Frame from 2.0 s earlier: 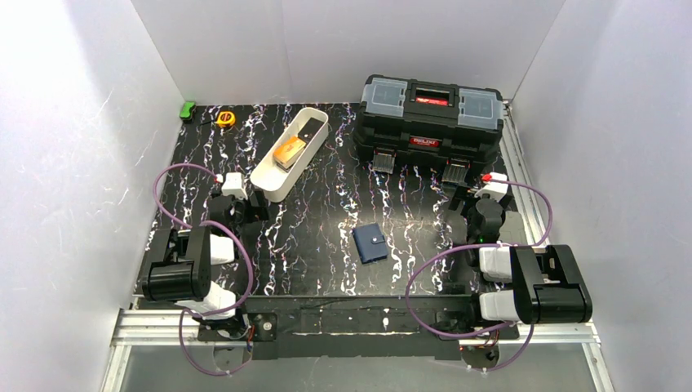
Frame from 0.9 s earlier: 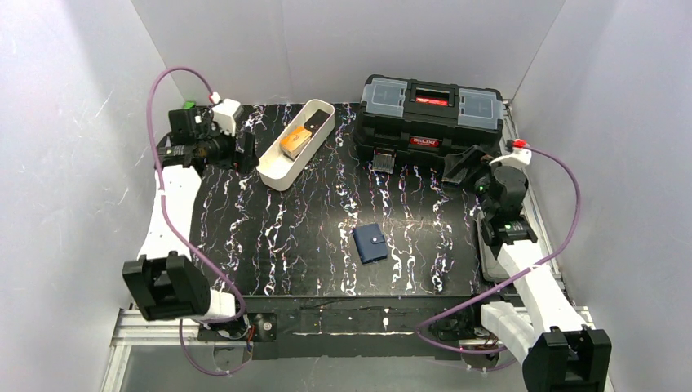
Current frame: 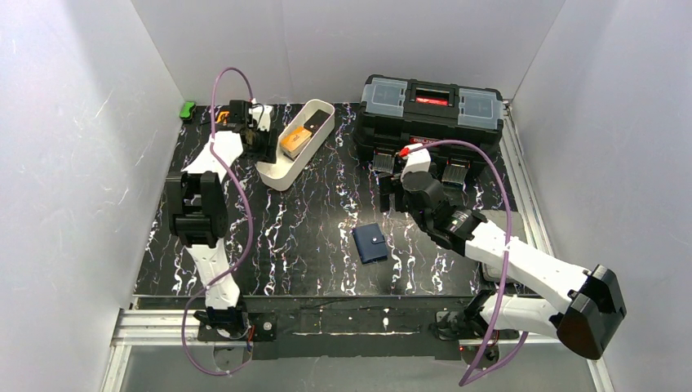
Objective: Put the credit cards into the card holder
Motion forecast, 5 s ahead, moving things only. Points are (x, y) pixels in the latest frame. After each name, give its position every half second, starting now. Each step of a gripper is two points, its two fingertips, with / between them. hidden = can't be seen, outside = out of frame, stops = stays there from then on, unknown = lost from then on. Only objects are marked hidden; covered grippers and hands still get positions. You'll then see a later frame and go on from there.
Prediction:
white oblong tray: (296, 144) (301, 155) (305, 166) (305, 169) (304, 170) (305, 170) (318, 171) (335, 170) stops
orange credit card: (295, 141) (299, 152) (303, 163) (303, 166) (302, 166) (303, 167) (315, 168) (332, 167) hidden hidden hidden
black credit card: (316, 121) (316, 130) (316, 138) hidden hidden (317, 140) (320, 141) (325, 141) hidden hidden (327, 142)
robot's left gripper: (260, 154)/(275, 157) (271, 170)/(273, 171) (276, 195)/(284, 199) (279, 198)/(295, 207) (239, 174)/(265, 178) (228, 173)/(255, 175) (229, 171)/(255, 174) (230, 171)/(256, 175) (229, 171)/(255, 174) stops
robot's right gripper: (381, 190)/(412, 184) (379, 191)/(409, 184) (365, 190)/(394, 183) (342, 194)/(370, 185) (307, 184)/(333, 174) (313, 196)/(330, 188) (346, 190)/(355, 185) (362, 180)/(382, 169) (320, 166)/(338, 153) (321, 179)/(335, 169) (323, 186)/(328, 183)

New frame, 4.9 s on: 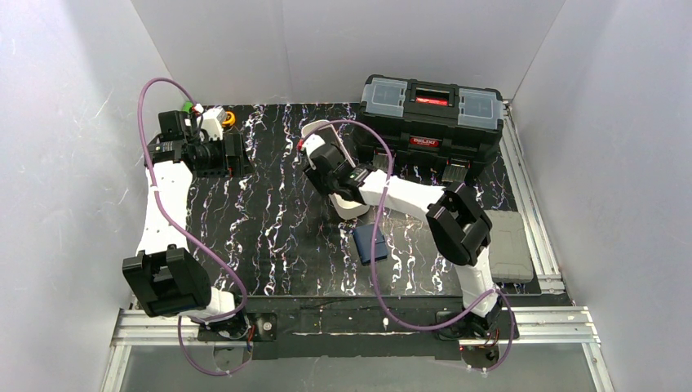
white oblong tray: (335, 170) (335, 170) (338, 186) (341, 188) stops
blue card holder: (370, 243) (370, 243) (373, 250) (374, 252) (373, 255) (362, 257) (352, 260) (342, 263) (339, 263) (336, 264) (333, 265)
black credit card: (327, 142) (327, 142) (322, 161) stops
robot's left gripper: (226, 167)/(253, 169) (226, 167)/(253, 169) (226, 166)/(253, 169) (228, 168)/(254, 172) (235, 183)/(260, 197) (243, 194)/(265, 215) (245, 196)/(266, 218) (246, 195)/(266, 219) (247, 195)/(266, 222) (250, 198)/(266, 227) (256, 208)/(267, 240)
robot's right gripper: (319, 185)/(331, 176) (329, 184)/(329, 184) (346, 205)/(346, 205) (354, 213)/(368, 199) (367, 248)/(387, 237) (369, 252)/(388, 244) (342, 260)/(357, 250) (338, 256)/(354, 242) (338, 274)/(359, 257) (334, 267)/(353, 255) (335, 265)/(347, 258)

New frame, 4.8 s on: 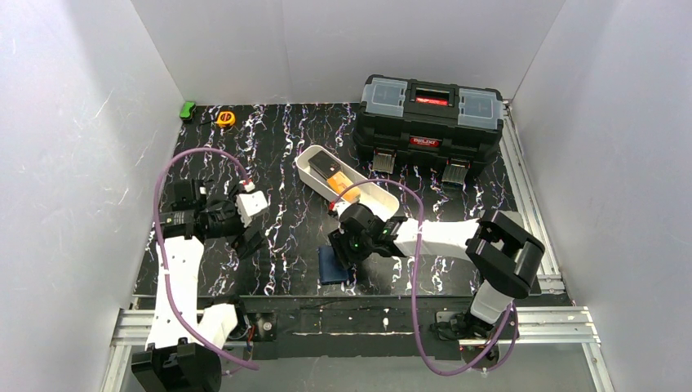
blue card holder: (333, 264) (332, 266) (331, 267) (332, 267) (331, 267) (331, 267) (332, 267) (332, 260) (332, 252) (334, 250) (332, 246)
robot's left gripper: (256, 208)/(267, 240) (268, 211)/(276, 245) (286, 219)/(290, 252) (296, 231)/(293, 263) (311, 241)/(304, 264) (319, 250)/(312, 262) (326, 254)/(317, 266) (329, 227)/(320, 256) (328, 234)/(324, 264) (327, 227)/(325, 257) (330, 229)/(326, 255)
robot's right gripper: (335, 265)/(347, 258) (335, 257)/(335, 257) (333, 250)/(335, 249) (343, 273)/(355, 260) (338, 274)/(347, 265) (342, 273)/(351, 265) (341, 272)/(343, 271) (339, 260)/(339, 260) (345, 260)/(345, 260) (346, 262)/(346, 262) (342, 252)/(342, 252)

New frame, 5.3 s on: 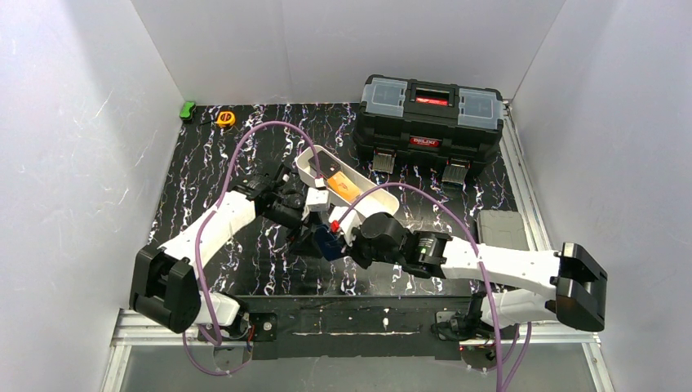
blue card holder: (330, 243) (326, 240) (327, 213) (329, 205) (330, 202) (329, 200) (329, 200) (333, 205) (339, 220) (342, 228) (346, 237)
robot's left gripper: (329, 233)/(325, 255) (326, 239)/(326, 240) (326, 210)/(327, 211) (325, 202)/(326, 203) (327, 203)/(328, 204) (326, 201)/(327, 202) (332, 201)/(332, 202) (333, 203)/(333, 204) (337, 209)/(338, 211) (335, 220)/(335, 222) (335, 234)/(335, 236)
robot's right gripper: (342, 250)/(342, 250) (343, 245)/(348, 237) (341, 227)/(356, 212) (326, 212)/(344, 199) (324, 205)/(340, 196) (323, 200)/(334, 195) (331, 195)/(337, 193) (336, 195)/(336, 195) (348, 194)/(348, 194) (344, 199)/(359, 190) (375, 229)/(385, 204)

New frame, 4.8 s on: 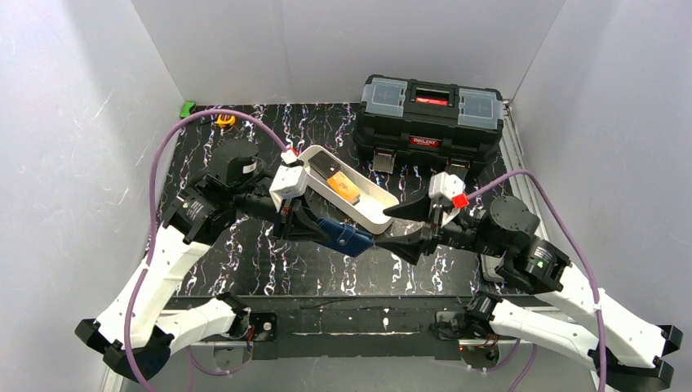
robot's left gripper: (335, 237)/(334, 239) (337, 237)/(337, 239) (340, 233)/(339, 235) (341, 232)/(340, 234) (341, 231)/(340, 233) (342, 230)/(341, 232) (342, 228)/(342, 230) (341, 236)/(340, 238) (339, 244)/(338, 246) (337, 244)/(336, 245) (341, 231)/(332, 254)
robot's right gripper: (374, 240)/(381, 211) (374, 245)/(380, 210) (370, 242)/(375, 205) (356, 235)/(361, 199) (347, 234)/(351, 198) (345, 226)/(352, 191) (346, 221)/(354, 189) (352, 208)/(362, 175) (353, 204)/(365, 172) (346, 217)/(353, 189) (347, 212)/(347, 212)

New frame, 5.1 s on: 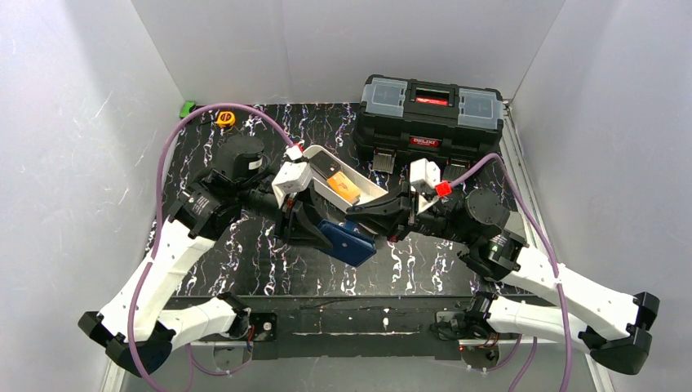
blue card holder: (347, 243) (354, 247) (349, 249) (341, 251) (333, 252) (329, 254) stops
robot's left gripper: (338, 239)/(335, 248) (336, 221)/(329, 261) (332, 226)/(328, 266) (327, 235)/(322, 273) (320, 236)/(318, 271) (321, 237)/(320, 271) (321, 238)/(320, 271) (301, 234)/(307, 266) (308, 230)/(314, 263) (313, 230)/(317, 264) (314, 227)/(319, 250)
robot's right gripper: (346, 212)/(347, 211) (352, 209)/(352, 209) (344, 214)/(344, 214) (332, 221)/(332, 221) (319, 225)/(319, 225) (316, 231)/(316, 231) (315, 234)/(315, 233) (317, 226)/(317, 226) (312, 225)/(312, 225) stops

